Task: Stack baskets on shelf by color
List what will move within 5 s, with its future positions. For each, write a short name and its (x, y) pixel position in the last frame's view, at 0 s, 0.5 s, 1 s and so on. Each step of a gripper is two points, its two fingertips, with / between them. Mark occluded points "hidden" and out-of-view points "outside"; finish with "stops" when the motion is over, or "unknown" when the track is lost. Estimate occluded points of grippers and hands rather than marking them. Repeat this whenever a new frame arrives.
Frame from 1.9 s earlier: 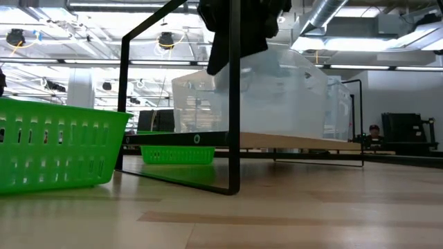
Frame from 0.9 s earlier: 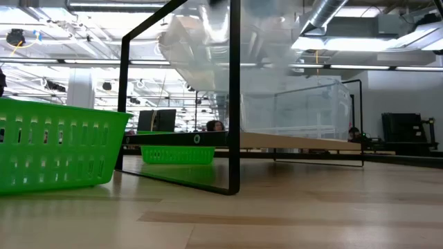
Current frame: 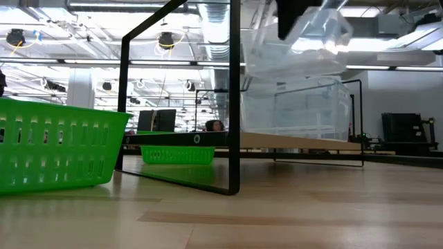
clear plastic bin: (296, 44) (289, 45) (288, 50) (289, 57) (294, 68) (289, 82) (289, 86) (289, 94) (289, 100) (292, 101) (299, 102)
robot's right gripper: (282, 39)/(282, 39) (278, 41)/(278, 41) (280, 40)/(280, 40) (283, 48)/(283, 48) (284, 60)/(284, 60) (281, 67)/(281, 67) (279, 70)/(281, 71) (275, 81)/(278, 81) (281, 94)/(286, 93) (285, 95)/(294, 95) (288, 95)/(298, 95)

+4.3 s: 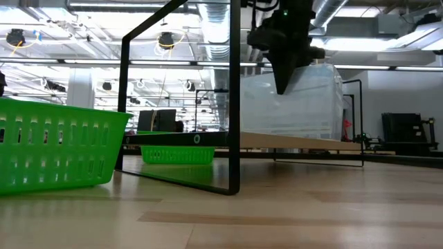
clear plastic bin: (289, 101) (296, 101) (302, 102) (305, 102) stops
clear plastic bin: (291, 109) (296, 109) (302, 109) (305, 109) stops
robot's right gripper: (282, 94)/(289, 94) (288, 95)/(298, 95) (297, 95)/(306, 94) (293, 95)/(303, 95) (276, 66)/(292, 68) (309, 19)/(328, 27) outside outside outside outside outside

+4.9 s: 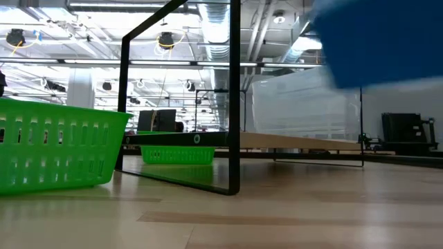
blue plastic basket: (389, 36) (349, 61) (309, 87) (269, 112) (268, 116) stops
green plastic basket: (176, 147) (176, 147) (176, 147) (176, 147) (176, 147) (176, 147) (176, 147) (176, 147) (176, 147) (176, 143) (176, 119)
robot's right gripper: outside (265, 44)/(265, 44) (255, 83)/(255, 83) (247, 94)/(251, 96) (236, 85)/(240, 88) (199, 39)/(204, 48) (169, 86)/(174, 92) (171, 118)/(175, 121) (175, 126)/(177, 127) (175, 126)/(177, 127) (176, 142)/(178, 141)

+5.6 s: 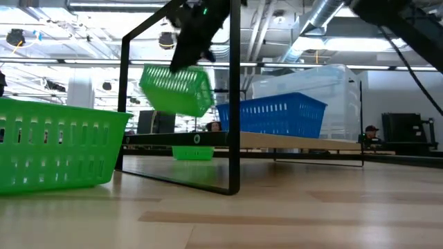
green plastic basket: (176, 90) (198, 63) (219, 36) (222, 45) (224, 54) (210, 68) (180, 96) (180, 96) (180, 96) (180, 96) (184, 96)
robot's left gripper: outside outside outside outside outside outside outside outside (25, 28)/(25, 28) (56, 64)/(56, 64) (106, 96)/(106, 96)
robot's right gripper: (169, 70)/(170, 70) (211, 5)/(211, 6) outside (199, 24)/(200, 24) (198, 26)/(201, 29) (195, 23)/(205, 33) (197, 4)/(210, 19) outside outside outside outside

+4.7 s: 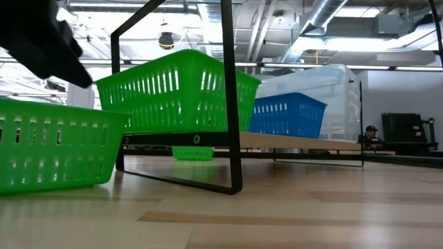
green plastic basket: (180, 96) (187, 96) (198, 97) (208, 98) (209, 98) (209, 98) (210, 98) (211, 98) (211, 98) (208, 98) (205, 98)
robot's left gripper: (88, 83)/(88, 83) (118, 96)/(118, 96) (143, 92)/(143, 92) stops
robot's right gripper: outside outside outside outside (295, 35)/(306, 44) (281, 41)/(290, 48) (297, 7)/(298, 7) (284, 41)/(284, 41) (269, 35)/(269, 35) (272, 75)/(272, 75) (286, 92)/(286, 92)

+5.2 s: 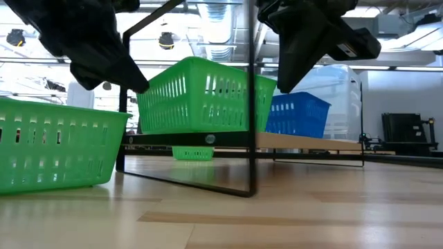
blue plastic basket: (276, 116) (283, 116) (285, 116) stops
green plastic basket: (205, 98) (204, 97) (206, 97) (208, 97) (211, 98) (211, 98) (212, 98) (217, 99) (219, 99) (228, 100) (238, 101)
wooden shelf with black metal frame: (248, 124) (259, 124) (260, 124) (262, 124) stops
robot's left gripper: (144, 87)/(144, 87) (140, 109)/(140, 109) (159, 90)/(159, 90) (175, 79)/(175, 79) (134, 67)/(134, 67) (105, 41)/(105, 41) (110, 41)/(110, 41) (113, 41)/(113, 41) (118, 44)/(118, 44) stops
robot's right gripper: (284, 89)/(284, 89) (274, 66)/(274, 66) (269, 59)/(269, 59) (268, 59)/(269, 59) (260, 65)/(260, 65) (236, 79)/(236, 79) (247, 89)/(247, 89) (254, 86)/(255, 86) (243, 90)/(243, 90) (269, 97)/(269, 98) (283, 101)/(283, 101)

